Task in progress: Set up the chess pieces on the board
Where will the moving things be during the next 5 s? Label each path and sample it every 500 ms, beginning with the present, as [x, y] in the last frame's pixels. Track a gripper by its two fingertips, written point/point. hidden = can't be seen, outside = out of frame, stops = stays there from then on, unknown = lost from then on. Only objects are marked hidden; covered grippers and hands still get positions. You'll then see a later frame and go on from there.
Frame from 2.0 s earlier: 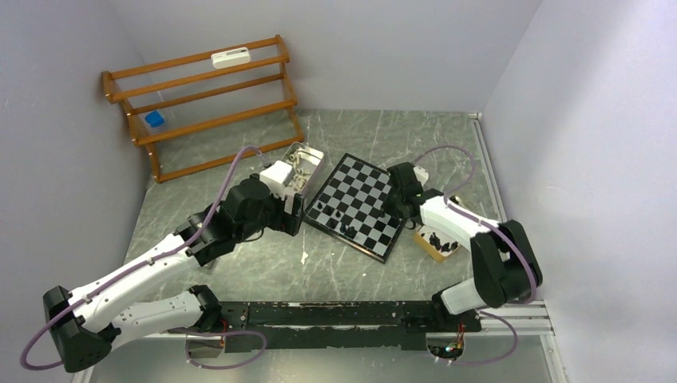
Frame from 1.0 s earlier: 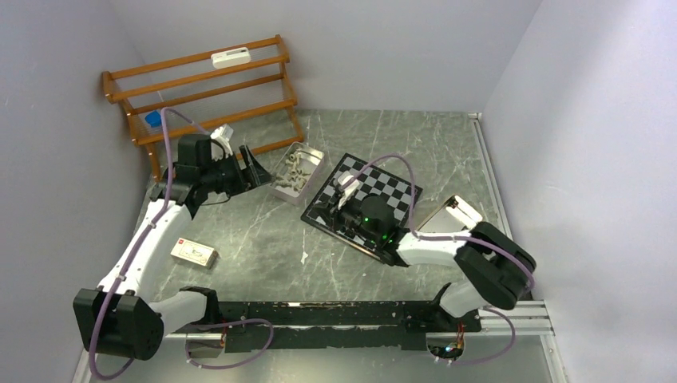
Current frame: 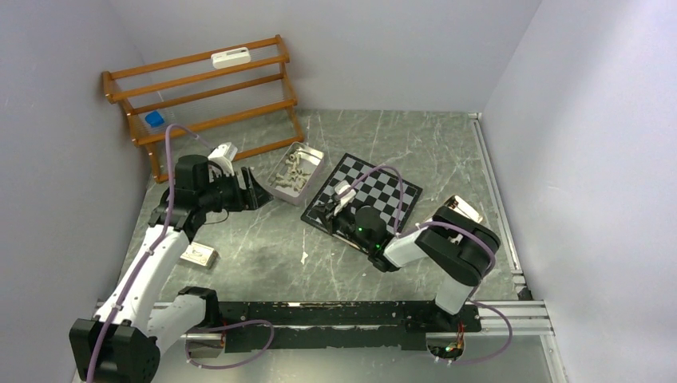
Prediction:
robot's left gripper: [253, 197]/[272, 196] [258, 201]/[274, 198] [259, 204]/[274, 201] [258, 203]/[273, 201] [257, 204]/[273, 202] [257, 200]/[272, 199] [256, 200]/[272, 198] [257, 201]/[273, 199] [295, 203]/[308, 204] [309, 204]/[318, 205] [314, 206]/[321, 207]
robot's right gripper: [313, 207]/[314, 206] [295, 221]/[296, 220] [309, 209]/[310, 208] [313, 210]/[314, 209] [314, 209]/[316, 208] [314, 209]/[316, 207] [313, 208]/[318, 204] [315, 201]/[321, 197] [337, 184]/[357, 178] [344, 187]/[373, 179] [350, 186]/[379, 178]

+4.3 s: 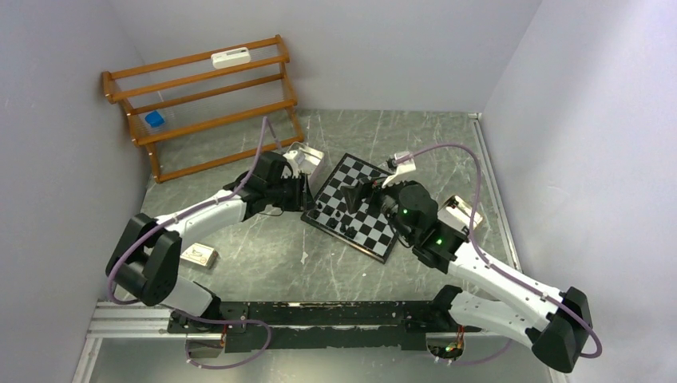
robot's left gripper: [307, 206]/[317, 207] [312, 205]/[320, 206] [317, 208]/[322, 209] [319, 210]/[324, 211] [322, 214]/[327, 215] [321, 203]/[332, 205] [304, 170]/[331, 178] [284, 192]/[310, 206] [287, 194]/[313, 208] stops
robot's right gripper: [343, 186]/[371, 178] [348, 187]/[378, 179] [350, 188]/[379, 179] [349, 188]/[379, 180] [350, 188]/[379, 180] [352, 189]/[382, 185] [395, 172]/[424, 182] [449, 196]/[462, 205] [454, 214]/[464, 227] [448, 230]/[455, 241] [450, 230]/[452, 239]

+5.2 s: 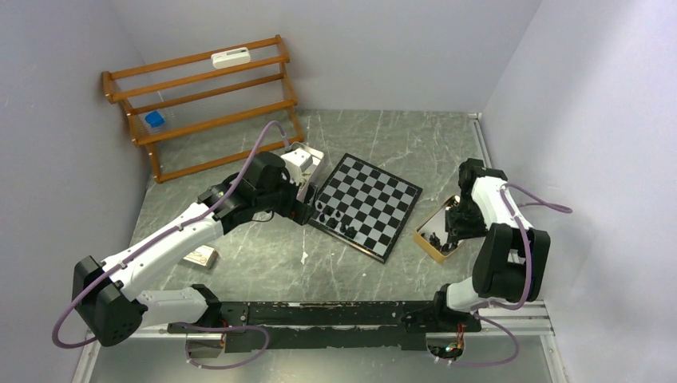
robot's left gripper: [290, 196]/[316, 212] [290, 197]/[315, 213] [289, 200]/[316, 218] [287, 199]/[314, 217] [285, 198]/[312, 215] [275, 191]/[304, 207] [271, 192]/[301, 202] [250, 179]/[283, 189] [235, 177]/[270, 184] stops
robot's right gripper: [449, 232]/[451, 242] [448, 236]/[449, 246] [451, 240]/[451, 249] [451, 241]/[451, 242] [450, 223]/[450, 223] [438, 187]/[438, 187] [367, 197]/[367, 197] [350, 204]/[350, 204] [352, 214]/[353, 214] [350, 216]/[350, 216] [347, 217]/[348, 217]

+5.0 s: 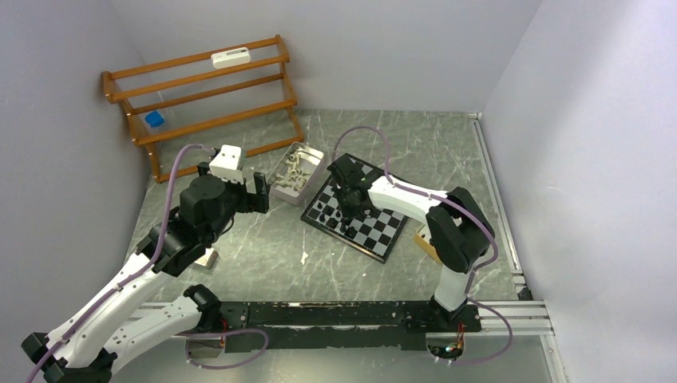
robot's left gripper: [234, 177]/[269, 184] [235, 177]/[270, 184] [237, 177]/[271, 185] [246, 179]/[279, 188] [261, 186]/[291, 198] stops
robot's right gripper: [347, 217]/[348, 216] [345, 216]/[348, 215] [343, 214]/[348, 213] [362, 190]/[370, 189] [432, 184]/[439, 188] [451, 202]/[457, 207] [459, 200]/[459, 201] [452, 206]/[452, 206] stops

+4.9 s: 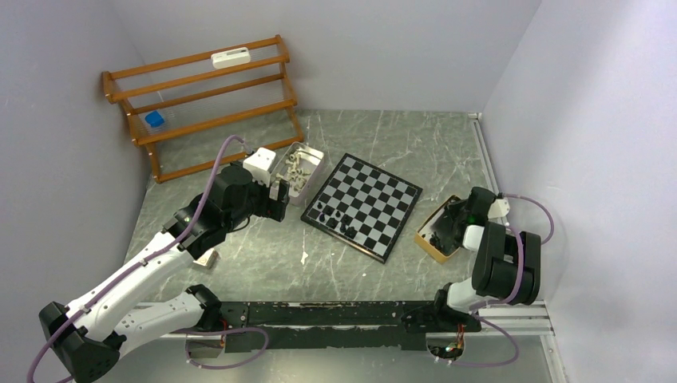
robot's right gripper: [453, 204]/[453, 204] [460, 199]/[461, 202] [457, 208]/[460, 213] [457, 209]/[460, 215] [453, 212]/[456, 218] [453, 210]/[455, 214] [453, 210]/[454, 214] [452, 209]/[454, 213] [454, 212]/[454, 212] [458, 208]/[460, 210] [457, 208]/[461, 211]

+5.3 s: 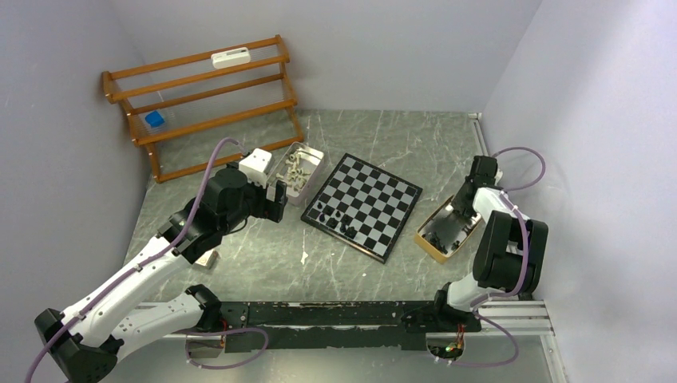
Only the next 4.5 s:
robot's right gripper: [457, 207]/[461, 210] [453, 203]/[459, 205] [447, 210]/[453, 212] [448, 213]/[452, 214] [447, 215]/[450, 216] [452, 212]/[452, 212] [412, 186]/[412, 186] [376, 204]/[376, 204] [360, 212]/[360, 212] [356, 214]/[357, 214]

